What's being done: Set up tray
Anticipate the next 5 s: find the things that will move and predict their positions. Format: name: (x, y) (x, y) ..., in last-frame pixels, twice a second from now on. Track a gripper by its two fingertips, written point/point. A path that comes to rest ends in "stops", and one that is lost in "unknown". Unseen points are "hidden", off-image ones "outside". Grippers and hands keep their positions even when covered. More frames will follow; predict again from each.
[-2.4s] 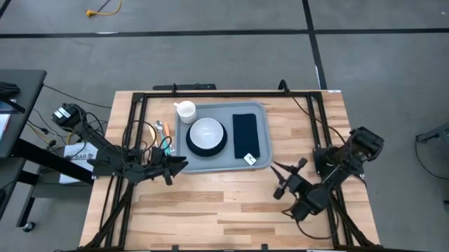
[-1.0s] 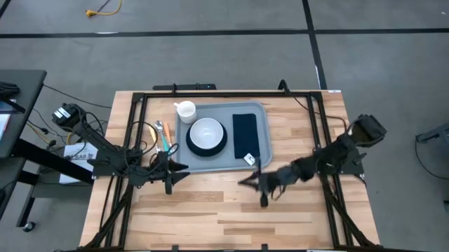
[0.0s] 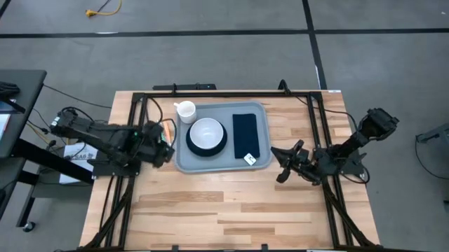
orange-handled fork: (169, 140) (169, 140) (169, 140) (169, 140) (169, 140) (169, 139) (168, 137) (168, 135) (169, 132) (172, 128) (187, 125)
robot's left gripper: (161, 140)/(167, 144) (158, 131)/(165, 135) (163, 132)/(170, 134) (165, 137)/(172, 138) (167, 137)/(173, 137) (167, 139)/(173, 140) (168, 138)/(173, 139) (171, 136)/(172, 136) (169, 130)/(170, 130) (167, 122)/(168, 122) (188, 127)/(189, 127)

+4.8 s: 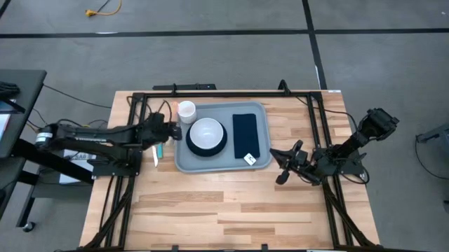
orange-handled fork: (176, 123) (192, 149) (205, 179) (214, 187) (217, 183) stops
robot's left gripper: (175, 122)/(176, 122) (200, 149)/(200, 150) (207, 180)/(207, 182) (220, 188)/(219, 188) stops
robot's right gripper: (270, 150)/(270, 150) (264, 157)/(264, 156) (262, 155)/(262, 155) (251, 154)/(251, 153) (235, 154)/(236, 153) (229, 158)/(229, 152) (215, 168)/(216, 161) (210, 169)/(210, 161) (208, 166)/(208, 159) (205, 166)/(205, 166) (206, 168)/(206, 168)

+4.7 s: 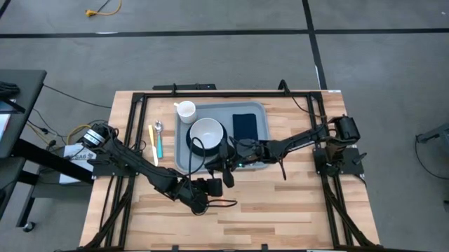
orange-handled fork: (215, 181) (217, 182) (224, 177) (239, 163) (246, 150) (249, 137) (244, 135) (243, 135) (243, 136) stops
robot's left gripper: (219, 186)/(217, 186) (220, 187)/(218, 187) (221, 179)/(217, 184) (204, 173)/(203, 181) (188, 163)/(190, 172) (179, 159)/(177, 168) stops
robot's right gripper: (205, 167)/(205, 167) (206, 169)/(206, 169) (208, 169)/(208, 169) (225, 149)/(225, 149) (241, 123)/(241, 123) (243, 112)/(243, 112) (238, 112)/(238, 112) (239, 114)/(239, 114) (239, 117)/(239, 117) (239, 117)/(239, 117) (241, 121)/(241, 121)

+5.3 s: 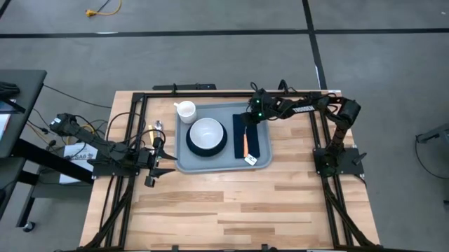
robot's left gripper: (178, 161)/(176, 170) (178, 161)/(176, 170) (178, 161)/(176, 170) (178, 161)/(176, 170) (178, 161)/(176, 170) (179, 163)/(178, 172) (178, 150)/(178, 157) (169, 137)/(174, 140) (158, 138)/(166, 140) (160, 139)/(167, 141) (153, 139)/(161, 141)
robot's right gripper: (242, 120)/(242, 120) (242, 120)/(242, 120) (242, 120)/(243, 120) (247, 122)/(248, 121) (248, 112)/(249, 112) (256, 127)/(257, 126) (260, 145)/(261, 144) (263, 141)/(264, 140) stops

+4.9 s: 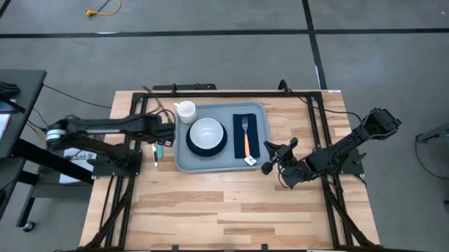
robot's left gripper: (151, 136)/(159, 138) (155, 138)/(162, 138) (153, 135)/(161, 136) (153, 138)/(161, 139) (156, 138)/(163, 139) (156, 136)/(163, 137) (155, 136)/(162, 137) (156, 138)/(163, 139) (158, 137)/(164, 138) stops

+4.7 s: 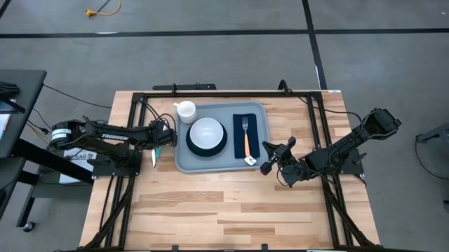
teal-handled spoon: (162, 139) (165, 139) (176, 135) (201, 126) (220, 125) (232, 130) (239, 134) (238, 138) (241, 139) (246, 139) (246, 135)
robot's left gripper: (161, 137)/(162, 137) (163, 136)/(163, 137) (178, 133)/(179, 134) (203, 128)/(204, 128) (224, 122)/(225, 123) (237, 127)/(238, 127) (241, 132)/(243, 133) (240, 136)/(241, 136) (241, 138)/(242, 138) (250, 137)/(251, 138) (247, 131)/(248, 131)
robot's right gripper: (262, 143)/(263, 142) (262, 143)/(263, 142) (262, 143)/(263, 142) (262, 143)/(263, 142) (263, 147)/(264, 146) (266, 153)/(266, 153) (265, 162)/(265, 162) (263, 179)/(263, 179) (263, 179)/(263, 179) (263, 177)/(263, 176) (262, 173)/(262, 173)

